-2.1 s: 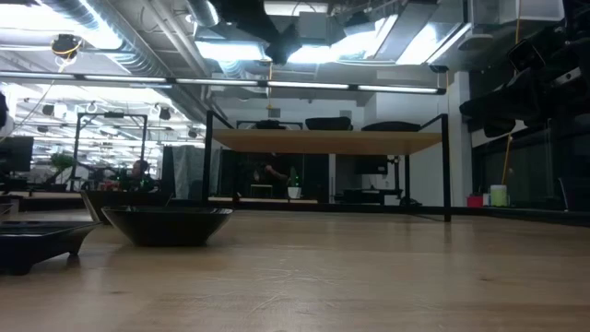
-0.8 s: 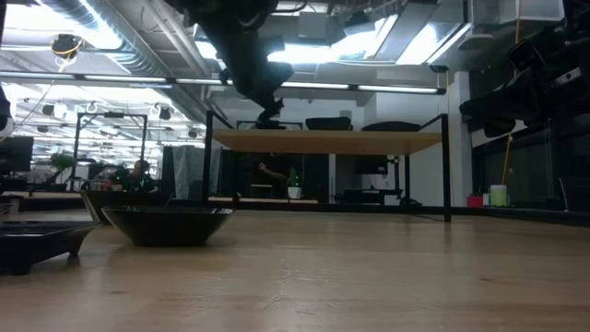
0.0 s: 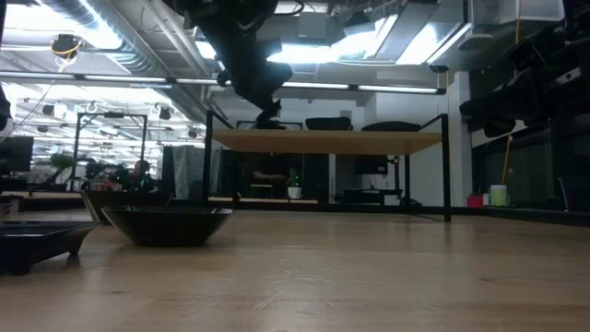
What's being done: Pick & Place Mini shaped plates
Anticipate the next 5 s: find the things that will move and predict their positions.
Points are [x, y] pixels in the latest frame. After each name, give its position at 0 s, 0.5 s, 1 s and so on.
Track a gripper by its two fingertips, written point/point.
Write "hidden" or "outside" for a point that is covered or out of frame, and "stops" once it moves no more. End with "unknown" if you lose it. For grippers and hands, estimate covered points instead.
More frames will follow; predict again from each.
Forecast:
small black mini plate: [268, 113] [268, 125] stops
robot's left gripper: [274, 113]/[274, 113] [270, 112]/[277, 113] [277, 111]/[283, 112] [286, 105]/[291, 106] [292, 96]/[296, 96] [284, 88]/[288, 86] [252, 92]/[255, 89] [221, 78]/[223, 68] [148, 97]/[150, 92] [133, 163]/[137, 167] [122, 187]/[127, 193]

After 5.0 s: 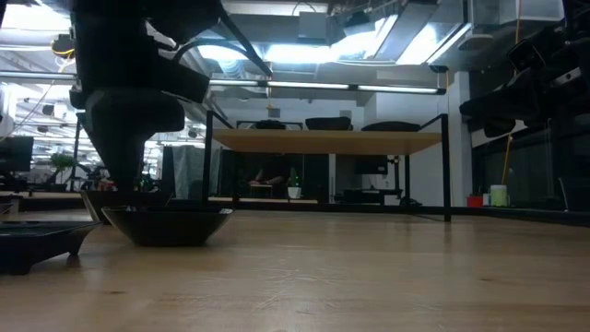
black square mini bowl: [126, 207] [126, 207] [130, 205] [130, 199] [150, 165] [190, 123] [235, 92] [270, 64] [297, 56] [320, 56] [325, 77]
robot's left gripper: [122, 187]/[127, 193] [137, 195]/[142, 203] [139, 199]/[141, 201] [133, 201]/[133, 201] [159, 152]/[159, 152] [195, 108]/[195, 108] [238, 77]/[238, 77] [276, 40]/[276, 40] [291, 53]/[291, 53] [316, 47]/[317, 47] [334, 54]/[334, 54]

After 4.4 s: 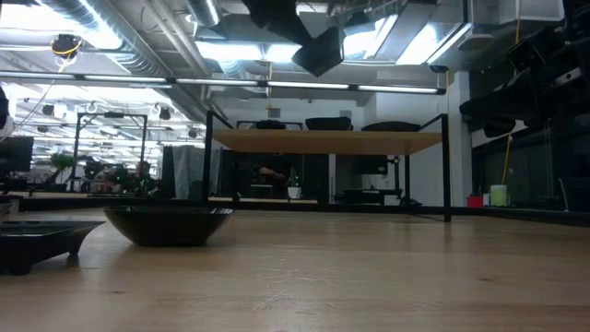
black square mini bowl: [319, 52] [324, 72] [329, 93] [325, 101] [328, 123] stops
robot's left gripper: [314, 46]/[314, 46] [332, 46]/[332, 46] [328, 89]/[328, 89] [323, 97]/[324, 97] [320, 98]/[322, 100] [320, 105]/[323, 108] [311, 109]/[311, 110] [281, 112]/[280, 113] [269, 107]/[268, 107] [266, 110]/[265, 110] [245, 118]/[245, 116]

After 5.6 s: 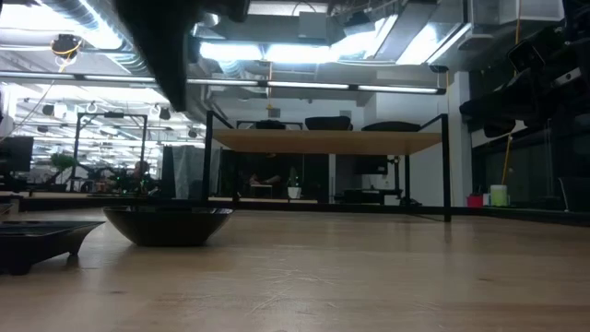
shallow black flared dish: [1, 213] [1, 213] [1, 213] [1, 213] [1, 213] [1, 213] [1, 213] [1, 213] [1, 213] [5, 213] [16, 214]
robot's left gripper: [184, 111]/[182, 105] [112, 114]/[109, 109] [33, 94]/[29, 86] outside outside outside outside outside outside outside [65, 76]/[65, 76]

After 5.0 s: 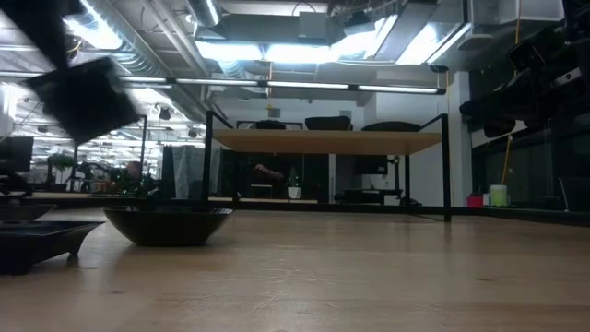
black angular mini dish: [84, 99] [195, 64] [235, 55] [245, 64] [256, 89] [265, 107] [266, 111] [266, 116] stops
robot's left gripper: [65, 76]/[65, 76] [195, 54]/[195, 54] [237, 49]/[237, 49] [243, 60]/[243, 60] [264, 89]/[264, 89] [264, 105]/[264, 105] [266, 105]/[266, 105] [264, 105]/[267, 106] [270, 109]/[276, 109] [265, 111]/[270, 112] [265, 117]/[269, 118]

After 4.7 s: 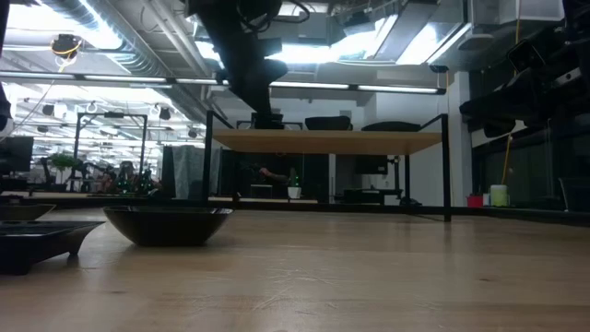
robot's left gripper: [266, 115]/[270, 116] [264, 118]/[268, 119] [265, 118]/[265, 118] [269, 109]/[269, 109] [262, 115]/[262, 115] [261, 115]/[262, 115] [259, 118]/[266, 119] [273, 111]/[279, 112] [291, 86]/[296, 85] [286, 71]/[287, 68] [266, 64]/[265, 59]

